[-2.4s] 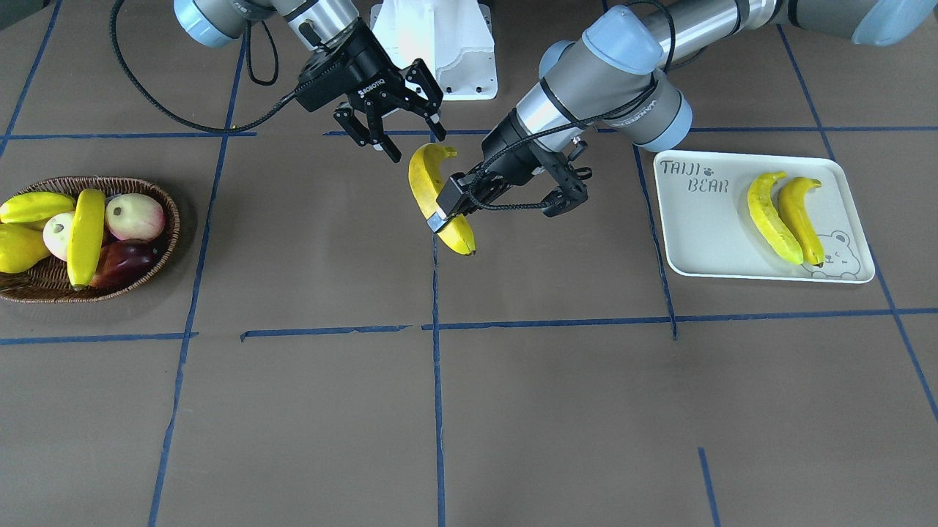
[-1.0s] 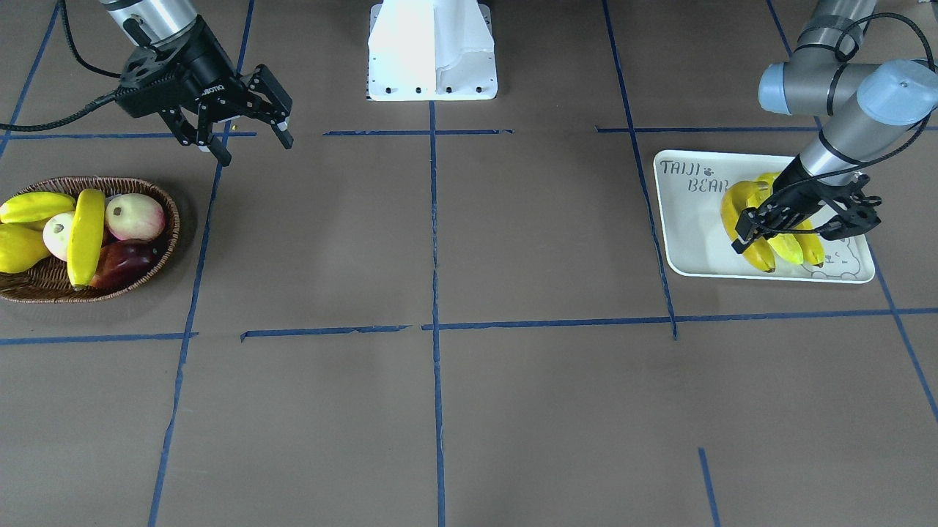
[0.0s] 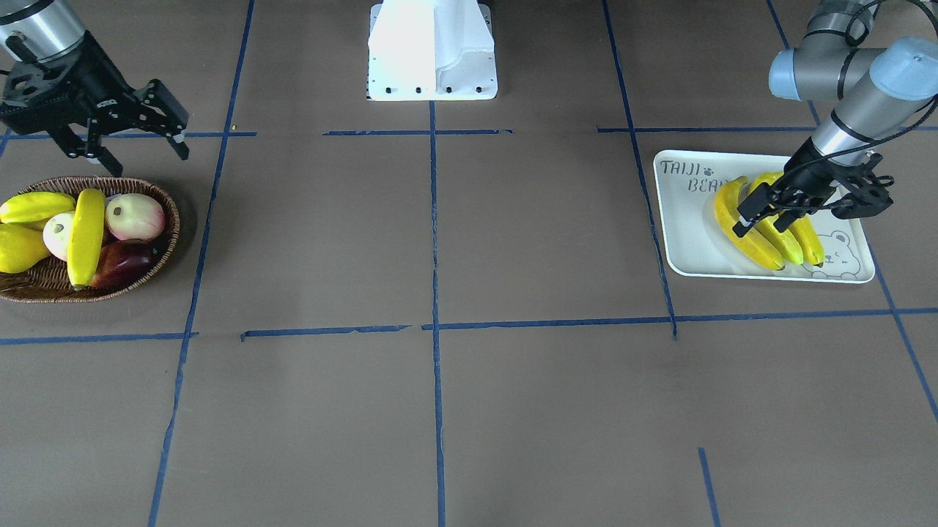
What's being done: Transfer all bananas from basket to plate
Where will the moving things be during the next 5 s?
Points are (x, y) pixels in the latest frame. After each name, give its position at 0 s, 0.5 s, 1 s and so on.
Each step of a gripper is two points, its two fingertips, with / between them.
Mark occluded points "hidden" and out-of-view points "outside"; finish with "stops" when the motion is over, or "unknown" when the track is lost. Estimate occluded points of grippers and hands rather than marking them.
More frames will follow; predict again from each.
yellow banana: (86, 237) (86, 237) (86, 237) (86, 237) (84, 237) (71, 239) (87, 231) (115, 218) (144, 204) (232, 189) (360, 171)
robot's left gripper: (773, 231)/(735, 235) (755, 224)/(718, 224) (752, 225)/(714, 225) (750, 225)/(713, 225) (750, 225)/(712, 225) (749, 229)/(712, 228) (749, 229)/(711, 229) (747, 229)/(710, 229) (718, 236)/(684, 237) (647, 232)/(617, 236) (582, 219)/(551, 221)
robot's right gripper: (181, 157)/(120, 174) (119, 166)/(57, 179) (102, 187)/(39, 200) (112, 196)/(51, 209) (108, 203)/(60, 214) (95, 208)/(66, 215) (81, 206)/(52, 212) (79, 183)/(50, 192) (149, 170)/(125, 179) (285, 152)/(261, 161) (406, 138)/(385, 150)

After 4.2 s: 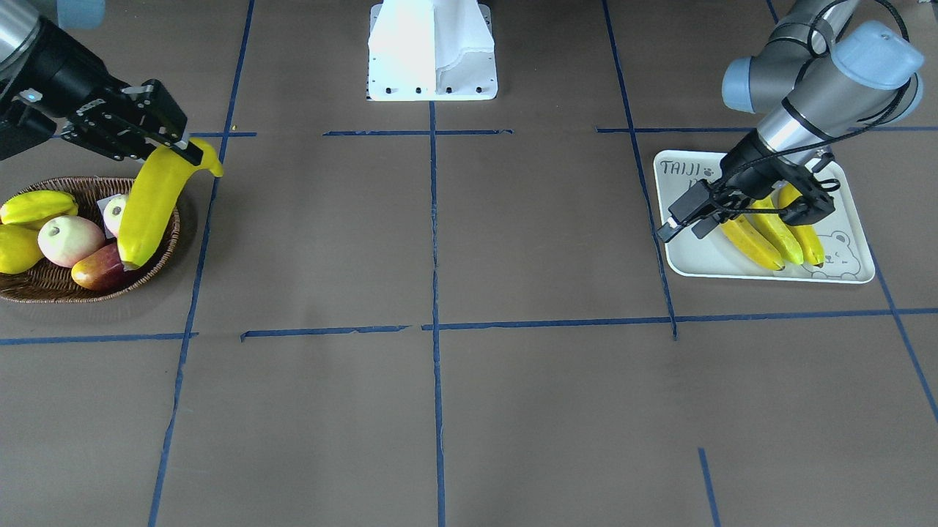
yellow banana: (155, 199) (283, 182) (375, 167) (390, 159) (403, 152) (405, 151) (407, 150) (409, 149) (467, 184) (539, 207) (642, 204)
robot's left gripper: (693, 236)/(661, 239) (621, 228)/(592, 232) (554, 209)/(519, 207) (477, 175)/(436, 162) (436, 178)/(394, 164) (421, 173)/(378, 159) (402, 174)/(382, 168) (402, 174)/(384, 169) (423, 197)/(407, 193) (543, 244)/(527, 244) (682, 235)/(665, 234)
robot's right gripper: (199, 159)/(175, 168) (348, 149)/(325, 160) (421, 132)/(400, 145) (432, 123)/(412, 137) (434, 121)/(414, 135) (435, 120)/(415, 134) (437, 118)/(417, 132) (445, 102)/(404, 133) (437, 97)/(393, 131) (382, 103)/(338, 136) (314, 141)/(265, 166)

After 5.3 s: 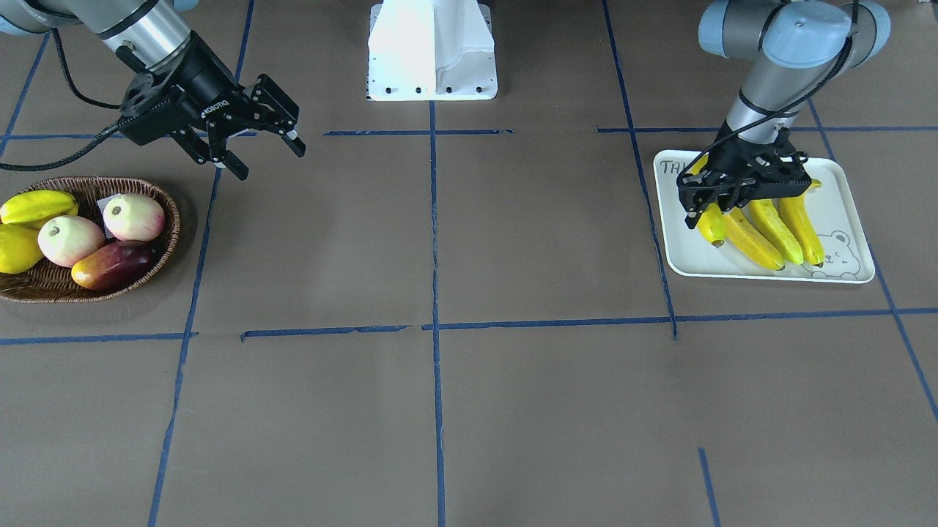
yellow banana: (708, 202) (709, 203) (706, 215) stops
robot's left gripper: (707, 226)/(689, 227) (711, 222)/(692, 224) (719, 231)/(685, 236) (721, 228)/(673, 234) (759, 227)/(705, 229) (933, 220)/(866, 217) outside outside outside stops
robot's right gripper: (301, 154)/(248, 176) (298, 159)/(245, 179) (299, 162)/(246, 182) (269, 176)/(211, 193) (163, 202)/(93, 220) outside outside outside outside outside outside

